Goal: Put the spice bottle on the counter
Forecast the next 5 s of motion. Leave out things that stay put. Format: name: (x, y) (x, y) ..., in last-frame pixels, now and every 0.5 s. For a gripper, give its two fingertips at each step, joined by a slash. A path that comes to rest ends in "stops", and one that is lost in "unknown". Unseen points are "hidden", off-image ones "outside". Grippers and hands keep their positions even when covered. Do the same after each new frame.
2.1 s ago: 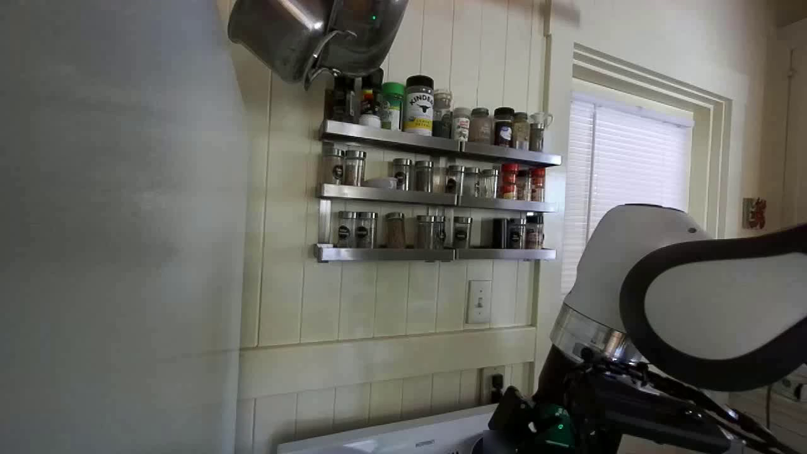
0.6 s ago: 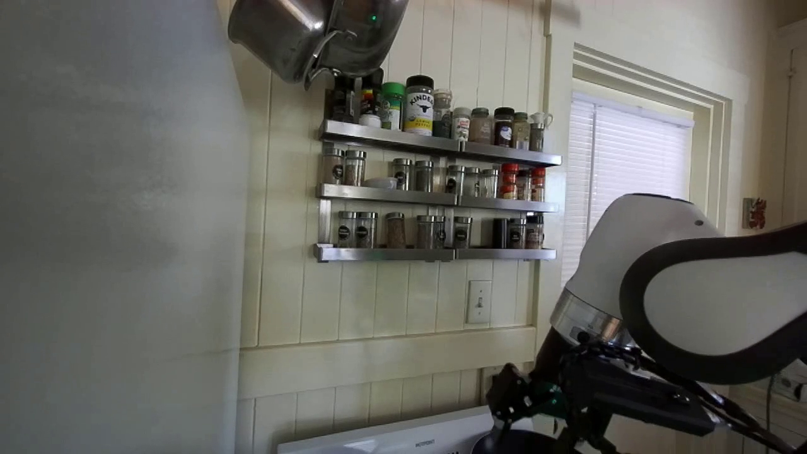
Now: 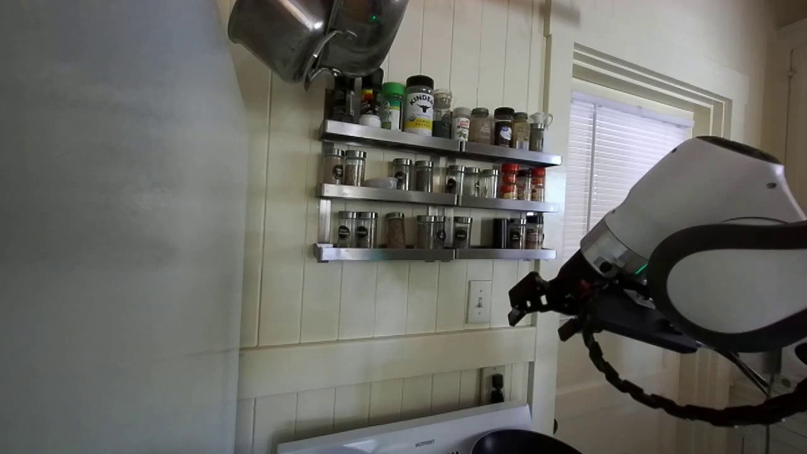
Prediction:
gripper: (558, 336)/(512, 324) (559, 322)/(514, 308) (559, 322)/(514, 308) (557, 297)/(514, 286) (544, 249)/(509, 245) (508, 237)/(478, 239) (499, 235)/(469, 238) (501, 234)/(472, 237) (499, 236)/(471, 240) (485, 233)/(457, 237) (480, 234)/(453, 237)

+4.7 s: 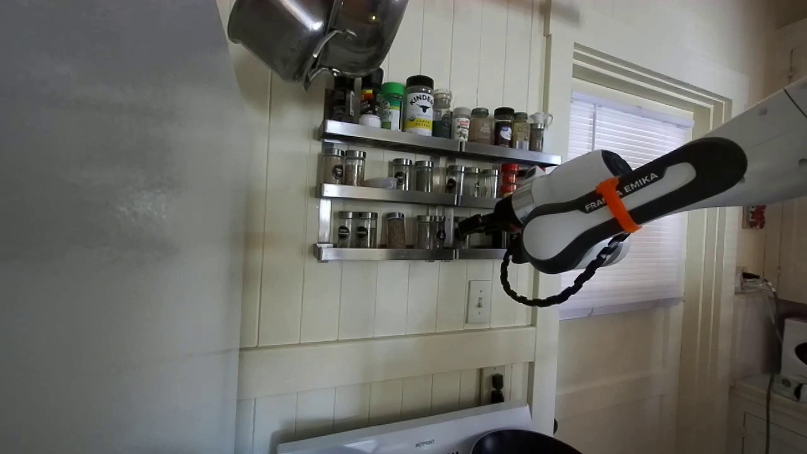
glass spice jar with silver lid: (462, 235) (462, 235) (462, 235) (460, 232) (459, 230) (471, 230) (479, 231) (476, 230) (477, 245) (485, 275) (493, 306)
gripper: (484, 232)/(457, 235) (476, 235)/(451, 238) (467, 237)/(453, 238) (466, 234)/(452, 236) (467, 228)/(452, 230) (477, 231)/(463, 233) (483, 229)/(469, 232) (480, 227)/(466, 230) (480, 246)/(466, 247) (511, 299)/(494, 301) (502, 314)/(486, 313)

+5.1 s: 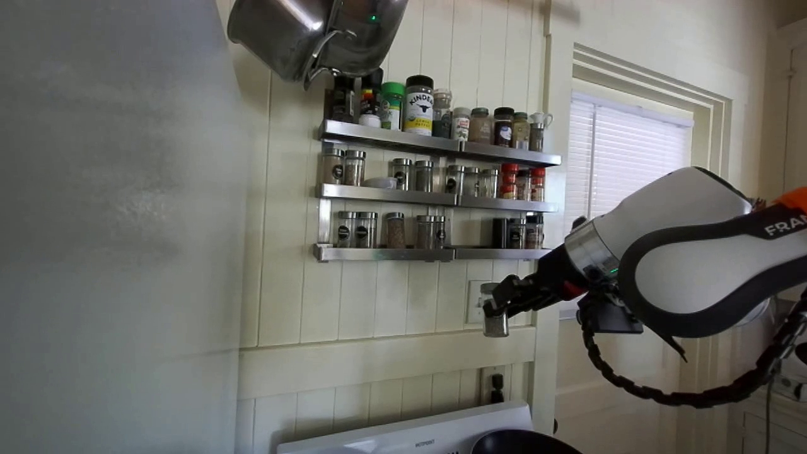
glass spice jar with silver lid: (494, 310) (494, 310) (497, 341) (502, 387) (506, 433) hidden hidden hidden hidden hidden hidden
gripper: (502, 314)/(486, 313) (502, 314)/(486, 313) (502, 316)/(486, 315) (501, 361)/(484, 362) (518, 441)/(502, 444) outside outside outside outside outside outside

